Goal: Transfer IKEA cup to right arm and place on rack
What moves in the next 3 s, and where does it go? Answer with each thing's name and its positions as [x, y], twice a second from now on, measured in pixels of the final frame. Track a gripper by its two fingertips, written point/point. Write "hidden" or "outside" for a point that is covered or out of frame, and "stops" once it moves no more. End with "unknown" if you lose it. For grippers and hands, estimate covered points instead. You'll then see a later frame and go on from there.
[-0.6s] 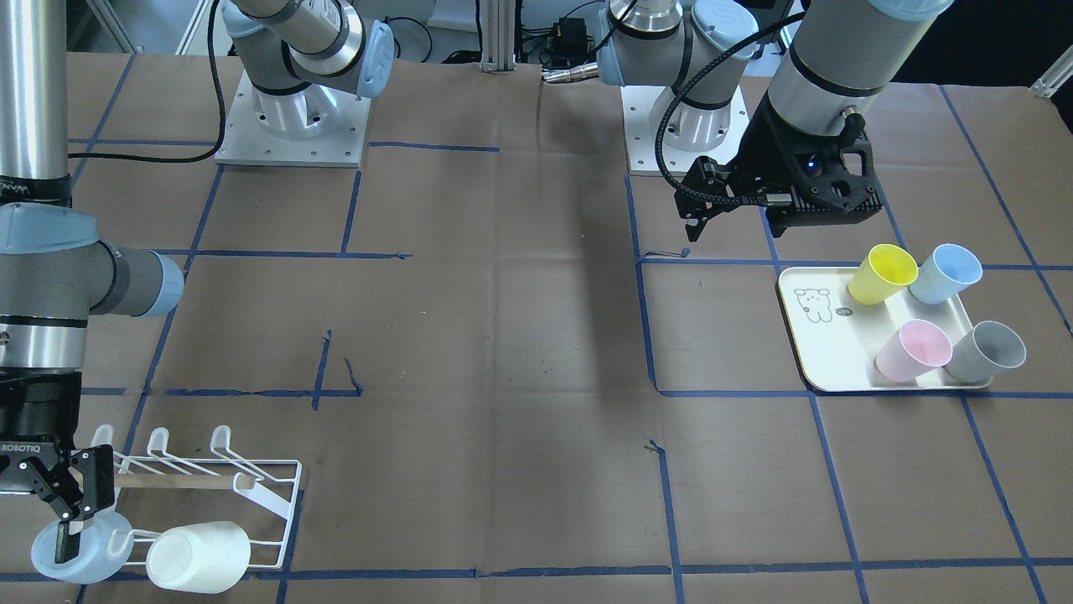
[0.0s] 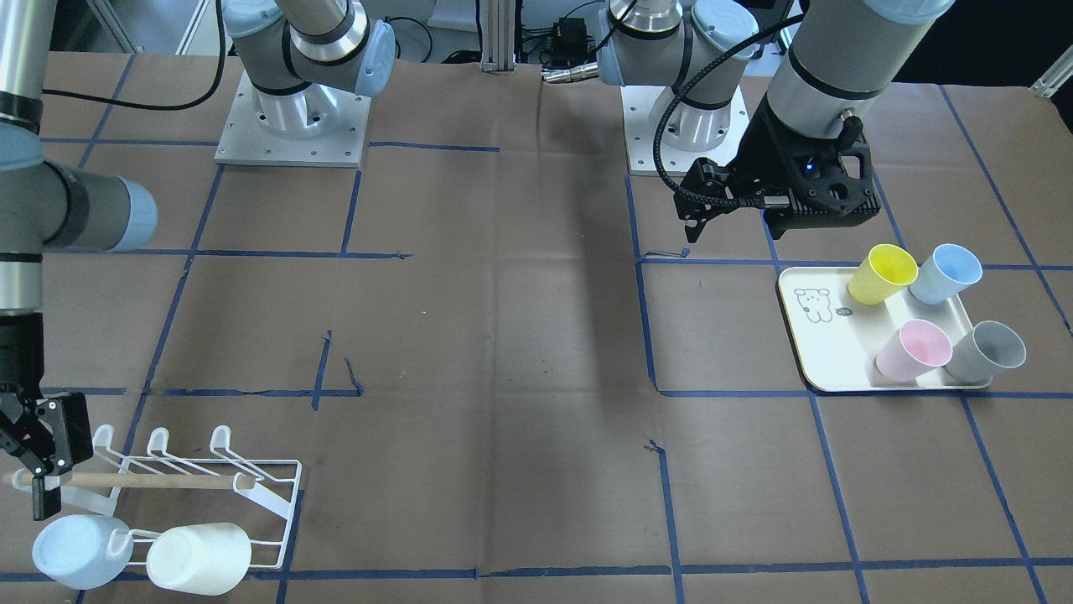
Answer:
robot's right gripper: [47, 515]/outside [136, 430]/[45, 435] [225, 326]/[143, 330] [277, 215]/[189, 214] [294, 180]/[209, 180] [300, 173]/[218, 173] [300, 173]/[217, 172]

